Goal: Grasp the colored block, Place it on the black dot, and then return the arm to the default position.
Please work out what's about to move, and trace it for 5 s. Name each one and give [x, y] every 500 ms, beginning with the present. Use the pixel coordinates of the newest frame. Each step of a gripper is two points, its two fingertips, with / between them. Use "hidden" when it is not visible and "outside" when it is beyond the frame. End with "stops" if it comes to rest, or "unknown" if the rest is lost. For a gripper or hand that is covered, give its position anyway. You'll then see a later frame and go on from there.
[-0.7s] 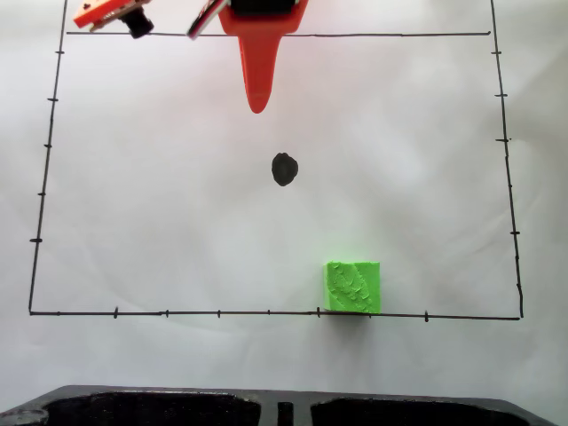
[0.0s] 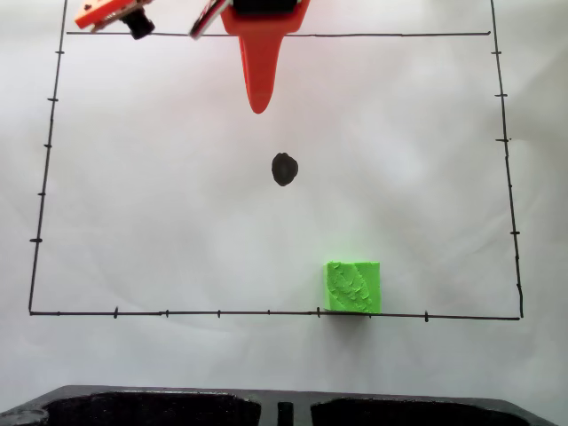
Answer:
gripper: [262, 122]/[262, 122] [262, 122]/[262, 122] [262, 122]/[262, 122] [259, 124]/[259, 125] [276, 139]/[276, 140] [314, 186]/[314, 187] [351, 254]/[345, 278] [358, 249]/[344, 316] [347, 256]/[333, 319] [351, 278]/[341, 338] [363, 271]/[357, 310]

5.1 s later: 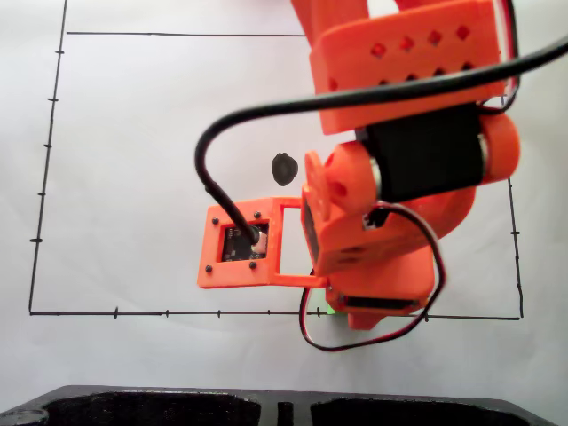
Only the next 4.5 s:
green block: [353, 288] [353, 268] [323, 220] [292, 178] [274, 159] [269, 163] stops
gripper: [363, 272]/[358, 304] [362, 266]/[359, 295] [332, 202]/[332, 232] [293, 162]/[293, 190] [279, 149]/[280, 175] [278, 150]/[279, 204] [286, 111]/[295, 181] [257, 66]/[258, 95] [242, 58]/[242, 58] [238, 91]/[237, 91]

